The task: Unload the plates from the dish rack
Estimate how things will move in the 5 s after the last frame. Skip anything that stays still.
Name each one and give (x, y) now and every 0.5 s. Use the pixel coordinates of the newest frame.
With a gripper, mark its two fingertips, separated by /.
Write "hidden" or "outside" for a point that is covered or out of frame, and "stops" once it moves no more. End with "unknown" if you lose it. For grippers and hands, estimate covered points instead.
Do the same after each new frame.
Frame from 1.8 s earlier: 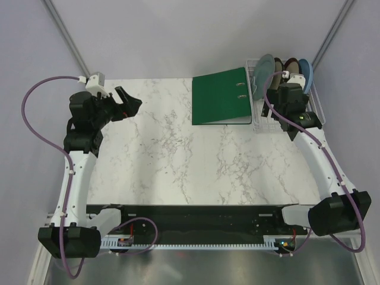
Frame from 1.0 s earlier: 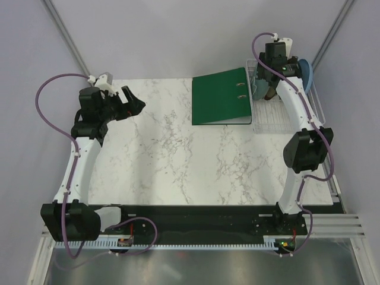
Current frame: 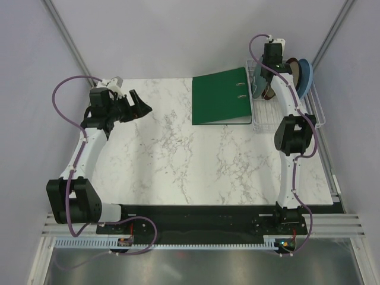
grey-green plate: (261, 76) hidden hidden (234, 83) (200, 97) (189, 99) (188, 102) (188, 106) (180, 112) (178, 116) (180, 112)
robot's left gripper: (137, 113)/(151, 108) (136, 115)/(151, 110) (138, 116)/(152, 110) (147, 116)/(158, 112) (155, 117)/(163, 112) (158, 115)/(164, 110) (156, 116)/(162, 110) (155, 113)/(161, 108) (167, 112)/(169, 109) (166, 118)/(169, 115) (166, 115)/(167, 114)
robot's right gripper: (270, 74)/(270, 74) (271, 72)/(271, 72) (286, 56)/(286, 56) (243, 70)/(243, 70) (215, 103)/(215, 103) (205, 103)/(205, 103) (208, 103)/(208, 103) (207, 106)/(207, 106) (194, 113)/(194, 113) (194, 116)/(194, 116) (198, 113)/(198, 113)

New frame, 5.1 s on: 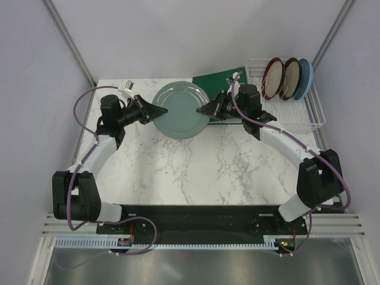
grey-green plate: (181, 110) (180, 114) (158, 120) (146, 110) (150, 104) stops
red-rimmed cream plate: (273, 78) (273, 78) (273, 78) (273, 78) (273, 78) (273, 78) (272, 79) (272, 79) hidden (243, 67) (209, 97)
robot's left gripper: (166, 111)/(166, 111) (167, 113)/(167, 113) (143, 121)/(144, 121) (135, 110)/(135, 110) (137, 111)/(142, 104) (133, 113)/(143, 102) (130, 120)/(141, 108) (125, 128)/(137, 115) (143, 113)/(157, 103) (159, 113)/(170, 105) (168, 106)/(177, 99)
robot's right gripper: (199, 112)/(199, 112) (195, 111)/(203, 115) (230, 90)/(245, 96) (241, 81)/(257, 87) (261, 63)/(279, 68) (272, 74)/(291, 77) (282, 79)/(284, 80) (283, 79)/(283, 79) (292, 64)/(292, 64) (267, 70)/(267, 70) (228, 101)/(228, 101)

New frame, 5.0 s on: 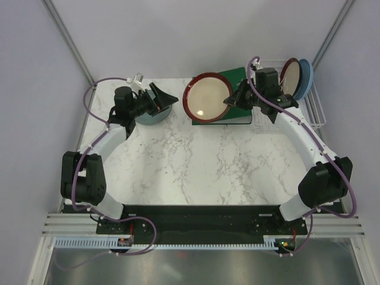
red-rimmed cream plate: (208, 97) (201, 97) (192, 102) (152, 108) (153, 103) (150, 106) (147, 110) stops
robot's left gripper: (169, 106)/(178, 99) (184, 104)/(186, 103) (180, 106)/(181, 105) (138, 115)/(140, 112) (143, 109)/(144, 106) (138, 116)/(144, 104) (130, 121)/(140, 108) (127, 121)/(138, 109) (118, 130)/(131, 118) (119, 121)/(133, 109) (128, 124)/(142, 113)
robot's right gripper: (227, 102)/(227, 102) (216, 105)/(216, 105) (211, 103)/(222, 108) (226, 88)/(240, 93) (238, 92)/(252, 97) (263, 76)/(281, 81) (285, 73)/(302, 77) (290, 75)/(305, 78) (294, 78)/(301, 80) (301, 81)/(301, 81) (298, 80)/(298, 80)

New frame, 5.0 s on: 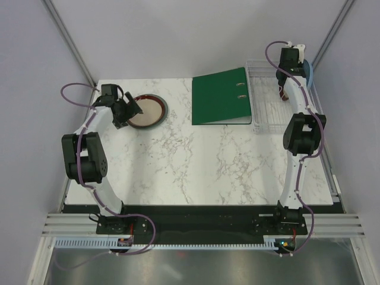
red-rimmed cream plate: (288, 79) hidden (264, 64) (232, 83) (216, 95) (212, 96) (213, 98) (208, 101) (196, 110) (168, 130) (150, 117)
robot's left gripper: (128, 124)/(142, 113) (132, 123)/(146, 112) (148, 118)/(161, 109) (160, 117)/(170, 108) (177, 112)/(187, 106) (176, 111)/(187, 104) (177, 105)/(188, 99) (190, 100)/(191, 100) (184, 105)/(185, 105) (151, 127)/(152, 127) (134, 115)/(135, 114)
robot's right gripper: (298, 80)/(298, 80) (307, 69)/(307, 69) (282, 68)/(282, 68) (250, 91)/(250, 91) (235, 101)/(235, 101) (234, 100)/(234, 100) (233, 103)/(233, 103) (227, 108)/(227, 108) (219, 104)/(232, 107) (225, 97)/(239, 100) (229, 98)/(244, 100)

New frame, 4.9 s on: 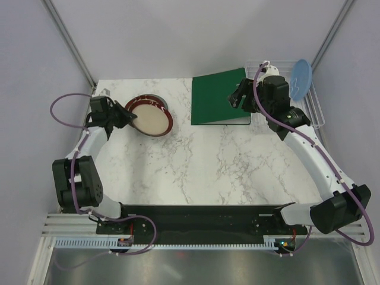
red-rimmed cream plate: (150, 118) (148, 114) (145, 111) stops
robot's left gripper: (135, 117)/(135, 116) (133, 108)/(134, 107) (129, 111)/(131, 107) (126, 116)/(135, 103) (113, 123)/(125, 110) (137, 108)/(149, 98) (149, 115)/(160, 106) (151, 115)/(162, 107) (152, 116)/(163, 108) (153, 117)/(164, 108) (156, 118)/(165, 109)
robot's right gripper: (229, 98)/(243, 100) (242, 95)/(257, 99) (245, 96)/(260, 100) (273, 66)/(293, 70) (295, 71)/(314, 76) (304, 71)/(318, 74) (300, 72)/(312, 74) (302, 80)/(306, 81) (306, 81)/(306, 81) (300, 73)/(311, 76) (305, 67)/(317, 71)

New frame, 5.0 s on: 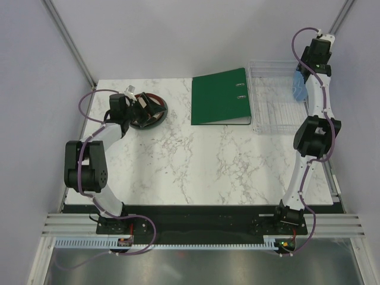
blue plate: (303, 80) (303, 80) (302, 80) hidden (310, 55) (263, 51) (223, 88) (206, 101) (193, 109) (187, 106) (165, 107)
robot's left gripper: (156, 118)/(165, 109) (157, 119)/(166, 110) (158, 122)/(167, 113) (158, 122)/(167, 113) (159, 122)/(167, 113) (156, 108)/(164, 101) (166, 107)/(174, 104) (174, 109)/(182, 106) (181, 105)/(182, 105) (172, 104)/(173, 103) (138, 102)/(139, 101)
robot's right gripper: (305, 67)/(317, 71) (311, 66)/(322, 69) (311, 79)/(314, 80) (311, 78)/(312, 78) (318, 63)/(319, 63) (281, 53)/(283, 53) (240, 94)/(241, 94) (225, 102)/(226, 103) (211, 112)/(212, 112) (212, 110)/(227, 112) (221, 114)/(238, 115)

